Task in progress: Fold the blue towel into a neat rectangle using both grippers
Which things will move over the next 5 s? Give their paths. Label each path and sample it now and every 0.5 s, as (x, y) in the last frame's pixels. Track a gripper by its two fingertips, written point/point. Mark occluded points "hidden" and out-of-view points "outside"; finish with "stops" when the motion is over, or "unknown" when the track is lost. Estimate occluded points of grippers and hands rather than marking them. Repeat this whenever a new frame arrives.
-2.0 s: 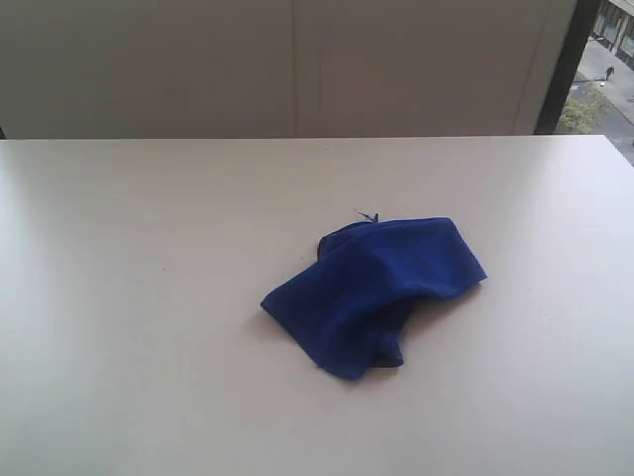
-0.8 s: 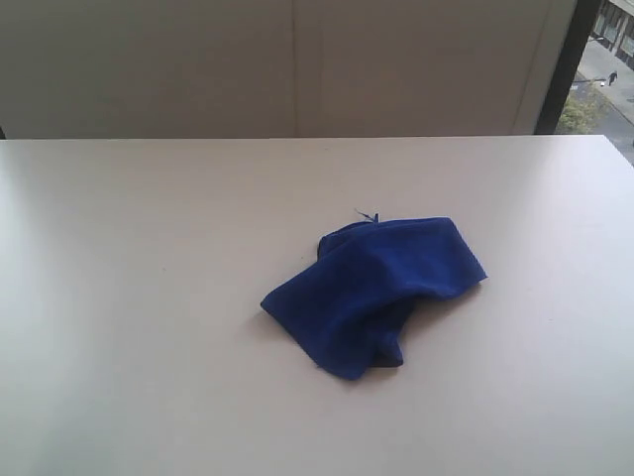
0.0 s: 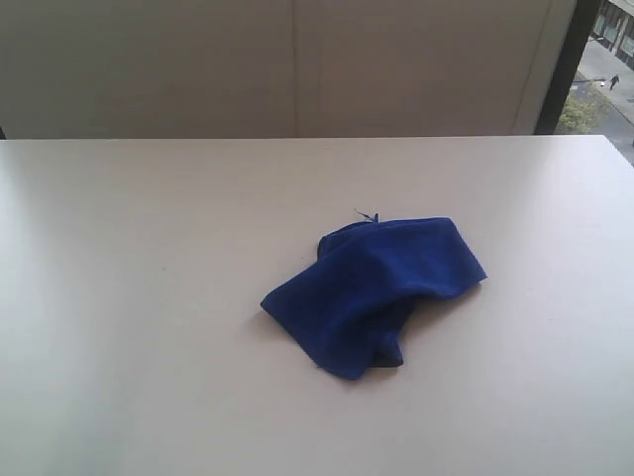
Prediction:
robot's left gripper: outside outside (234, 292)/(235, 297) (336, 327)/(343, 383) (355, 358)/(359, 415) (362, 348)/(372, 398) (353, 363)/(354, 367) (342, 300)/(343, 304) (282, 269)/(283, 273) (287, 303)/(289, 311) (269, 277)/(279, 329)

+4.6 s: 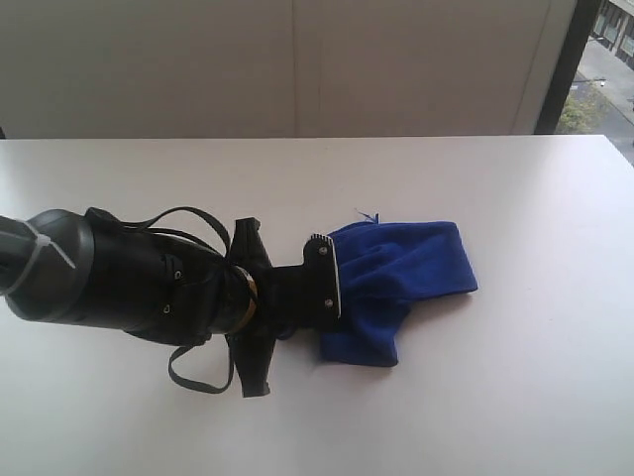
blue towel: (369, 288) (369, 288) (369, 288) (368, 288) (367, 288) (367, 289) (367, 289) (367, 289) (367, 289) (369, 286) (342, 270)
robot's left gripper: (285, 296)/(289, 318) (268, 277)/(277, 329) (278, 287)/(288, 330) (280, 290)/(292, 332) (284, 298)/(291, 343) (283, 312)/(282, 359) (282, 310)/(278, 351) (290, 298)/(288, 336) (288, 300)/(285, 337) (287, 306)/(287, 311) (272, 213)/(273, 218)

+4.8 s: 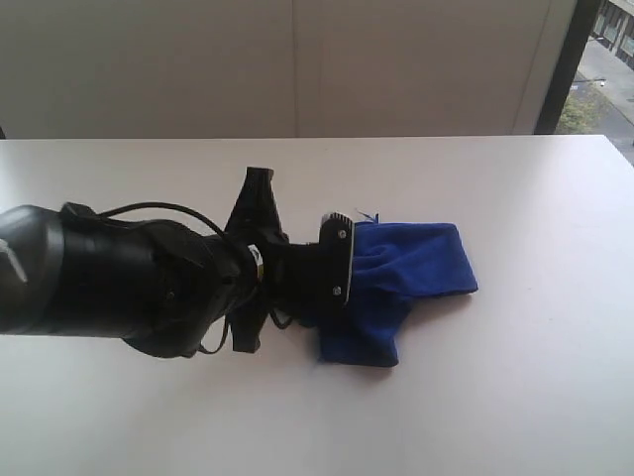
blue towel: (371, 284) (298, 249) (226, 213) (166, 185) (157, 185) (152, 188) (158, 187) (189, 196) (219, 206) (269, 232) (303, 331)
robot's left gripper: (286, 247)/(286, 252) (226, 132)/(227, 138) outside outside outside outside outside outside outside outside outside
robot's right gripper: outside outside outside outside (500, 265)/(504, 263) (418, 323)/(436, 290) (387, 349)/(400, 310) (388, 311)/(389, 309) (481, 228)/(482, 226) (610, 171)/(611, 169) outside

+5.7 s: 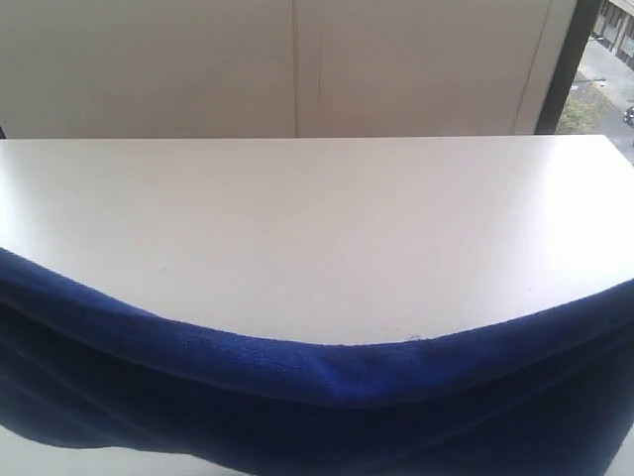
blue towel: (309, 391) (317, 395) (309, 366) (302, 342) (298, 320) (293, 301) (287, 295) (281, 288) (281, 286) (289, 289) (287, 289)
robot's left gripper: outside outside outside outside outside (39, 174)/(41, 179) (71, 192)/(73, 196) (27, 124)/(51, 159) (37, 108)/(62, 144) (20, 139)/(58, 198) outside/(35, 147)
robot's right gripper: outside outside outside (595, 205)/(596, 203) (555, 196)/(557, 195) (542, 197)/(543, 196) (512, 195)/(513, 193) (537, 152)/(580, 112) (533, 146)/(583, 112) (443, 243)/(462, 229) (450, 313)/(452, 312)

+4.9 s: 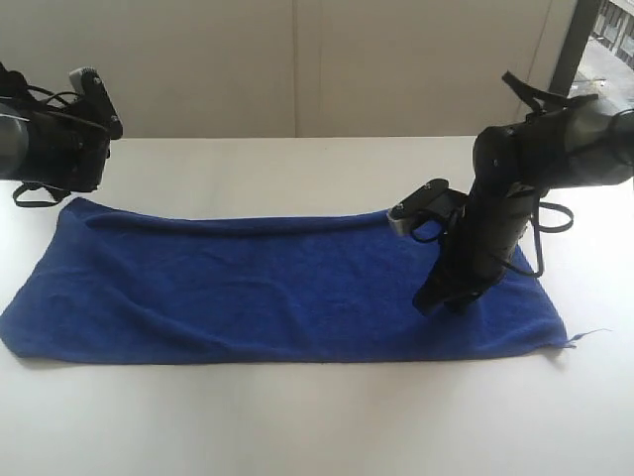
blue towel: (287, 289) (287, 289) (287, 289) (287, 289) (298, 291) (344, 311) (355, 316) stops
robot's left gripper: outside/(41, 154) (75, 214)/(100, 239) (41, 254)/(45, 256) (40, 276)/(44, 278) (49, 290)/(54, 292) (53, 292)/(57, 293) (56, 294)/(61, 295) (19, 325)/(24, 326) outside outside outside
robot's right gripper: (448, 306)/(454, 301) (468, 279)/(468, 278) (532, 331)/(533, 331) (538, 343)/(538, 343) (554, 353)/(555, 353) outside (612, 311)/(612, 310) (280, 284)/(281, 284) (164, 330)/(179, 309) (138, 359)/(159, 330) (55, 385)/(83, 338)

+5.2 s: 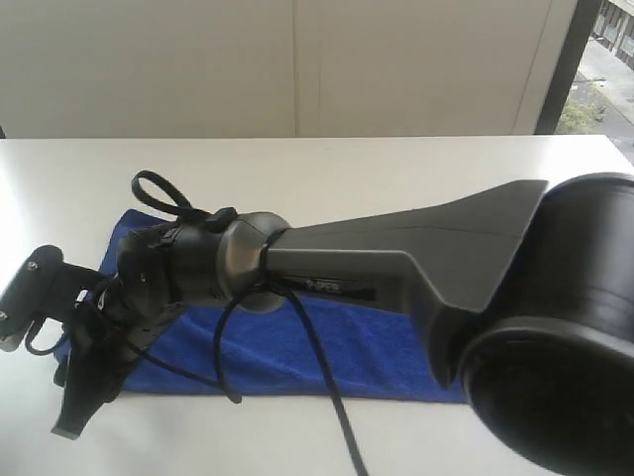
robot's left gripper: outside outside outside outside outside (25, 330)/(27, 328) (72, 339)/(96, 320) (103, 332)/(127, 312) (108, 334)/(131, 314) (117, 327)/(138, 306) (129, 318)/(151, 300)
robot's right gripper: (67, 393)/(92, 348) (76, 390)/(87, 370) (114, 330)/(116, 329) (121, 352)/(122, 351) (111, 366)/(139, 329) (224, 243)/(246, 214) (319, 285)/(329, 276) (320, 295)/(329, 287) stops

